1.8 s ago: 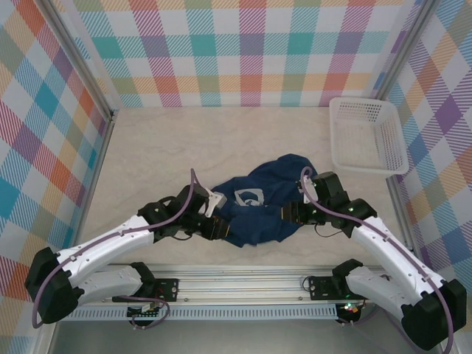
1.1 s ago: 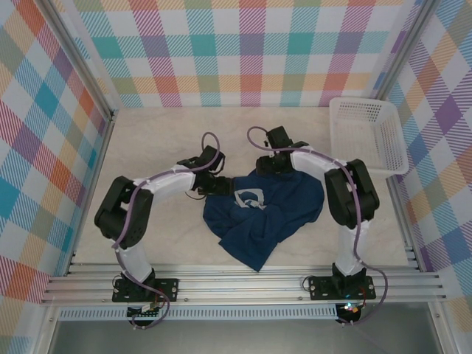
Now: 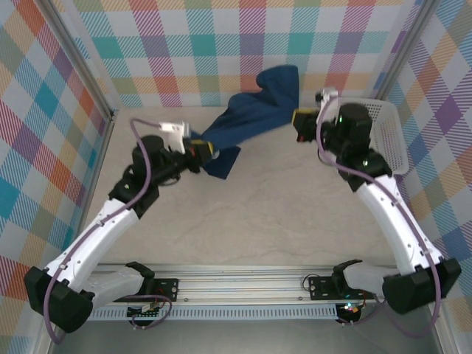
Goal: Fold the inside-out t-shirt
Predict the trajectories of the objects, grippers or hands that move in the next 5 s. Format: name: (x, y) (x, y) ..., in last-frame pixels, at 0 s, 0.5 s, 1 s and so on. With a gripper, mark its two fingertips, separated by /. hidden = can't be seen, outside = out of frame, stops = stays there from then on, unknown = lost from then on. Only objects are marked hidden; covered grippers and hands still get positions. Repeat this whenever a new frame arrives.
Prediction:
navy blue t-shirt: (249, 119) (236, 169) (236, 169) (236, 169) (237, 169) (237, 169) (238, 169) (240, 170) (240, 169) (239, 172) (240, 174)
robot's left gripper: (211, 144)/(213, 144) (199, 198)/(214, 199) (196, 203)/(211, 201) (206, 202)/(206, 202) (190, 194)/(200, 193) (214, 200)/(229, 205) (234, 199)/(234, 199) (234, 198)/(234, 198) (229, 200)/(229, 200) (209, 195)/(214, 195) (212, 197)/(219, 199)
robot's right gripper: (295, 113)/(295, 113) (273, 195)/(284, 194) (226, 203)/(238, 200) (237, 200)/(238, 200) (240, 187)/(240, 187) (241, 187)/(241, 187) (255, 189)/(263, 188) (245, 220)/(259, 216) (248, 203)/(249, 203) (249, 199)/(249, 199) (245, 201)/(245, 201)

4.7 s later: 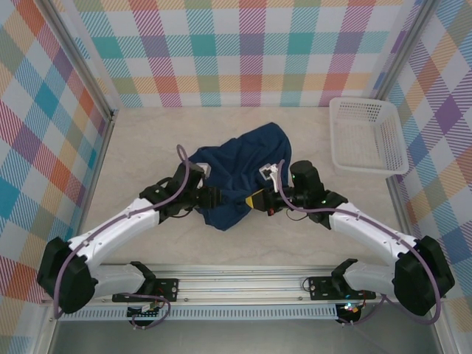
robot's left gripper: (205, 194)/(216, 195) (228, 204)/(234, 208) (229, 197)/(237, 201) (236, 195)/(243, 199) (238, 194)/(239, 194) (237, 190)/(237, 190) (237, 190)/(237, 190) (237, 190)/(237, 190) (237, 190)/(237, 190) (234, 189)/(234, 189) (215, 184)/(216, 184)
robot's right gripper: (247, 200)/(247, 200) (245, 200)/(245, 200) (246, 198)/(246, 198) (247, 198)/(247, 198) (255, 189)/(257, 188) (256, 198)/(263, 192) (242, 212)/(248, 206) (242, 204)/(249, 198) (241, 205)/(248, 198) (244, 202)/(244, 202) (250, 200)/(250, 199)

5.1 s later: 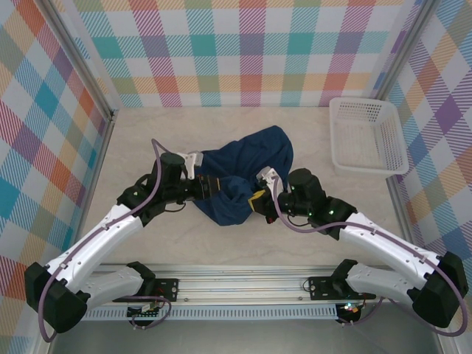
robot's left gripper: (212, 184)/(218, 183) (225, 199)/(234, 202) (234, 201)/(236, 201) (228, 187)/(228, 187) (226, 177)/(227, 177) (228, 178)/(229, 178) (229, 178)/(229, 178) (224, 174)/(224, 174) (201, 182)/(214, 183) (227, 187)/(230, 188) (228, 188)/(228, 188)
robot's right gripper: (249, 200)/(249, 200) (248, 201)/(248, 201) (248, 200)/(249, 200) (253, 193)/(253, 193) (255, 196)/(263, 189) (233, 205)/(236, 198) (225, 198)/(229, 191) (229, 195)/(229, 195) (231, 180)/(231, 180) (230, 178)/(230, 178) (245, 183)/(251, 177)

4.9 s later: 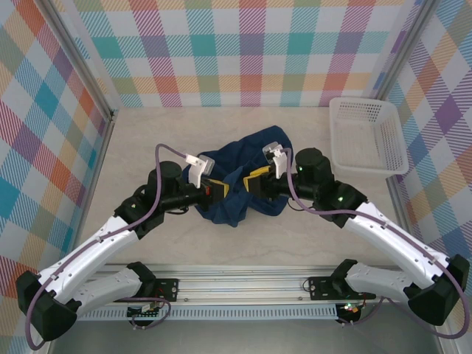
robot's left gripper: (227, 186)/(227, 186) (230, 190)/(230, 190) (227, 194)/(228, 194) (226, 192)/(226, 192) (212, 188)/(219, 191) (213, 181)/(228, 186) (210, 176)/(225, 181) (220, 181)/(220, 181) (220, 188)/(220, 189) (209, 197)/(215, 199) (225, 200)/(237, 205)
robot's right gripper: (244, 180)/(250, 176) (251, 182)/(259, 176) (242, 181)/(249, 180) (246, 182)/(246, 182) (253, 176)/(253, 176) (251, 176)/(251, 176) (253, 177)/(253, 177) (258, 174)/(258, 174) (267, 176)/(268, 176) (265, 192)/(265, 192) (264, 198)/(264, 198)

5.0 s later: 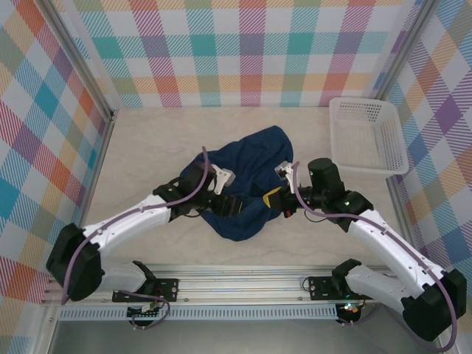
robot's left gripper: (226, 200)/(239, 205) (244, 199)/(250, 202) (232, 185)/(232, 185) (222, 193)/(222, 193) (214, 196)/(214, 196) (211, 197)/(211, 197) (217, 198)/(217, 198) (224, 179)/(224, 179) (219, 180)/(219, 180) (231, 166)/(234, 167) (197, 178)/(216, 181)
robot's right gripper: (265, 198)/(265, 198) (265, 200)/(266, 200) (272, 195)/(272, 195) (270, 188)/(271, 187) (260, 196)/(266, 194) (234, 205)/(241, 203) (255, 187)/(256, 187) (274, 177)/(274, 177) (266, 182)/(266, 182) (255, 194)/(255, 194) (241, 193)/(241, 193)

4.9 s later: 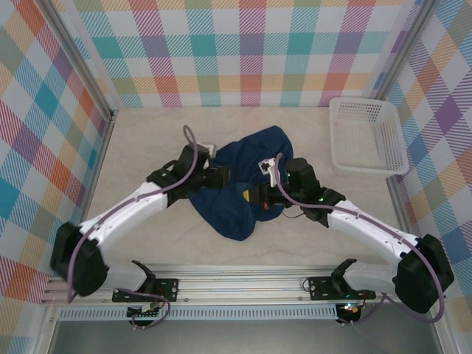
navy blue t-shirt: (240, 182) (240, 181) (239, 181) (238, 180) (237, 179) (237, 178) (233, 175) (227, 169) (226, 177) (228, 190) (228, 191)
robot's left gripper: (207, 171)/(225, 173) (217, 202)/(228, 207) (236, 196)/(241, 198) (226, 193)/(226, 193) (193, 191)/(193, 191) (189, 192)/(189, 192) (180, 182)/(180, 182) (148, 144)/(148, 144) (137, 139)/(137, 139) (150, 170)/(150, 170) (153, 172)/(153, 172)
robot's right gripper: (245, 194)/(245, 194) (236, 190)/(236, 190) (234, 187)/(234, 187) (241, 184)/(248, 183) (259, 185)/(275, 183) (253, 190)/(263, 186) (278, 171)/(278, 171) (312, 141)/(312, 141) (315, 150)/(315, 150) (293, 174)/(299, 177) (297, 177)/(306, 180)

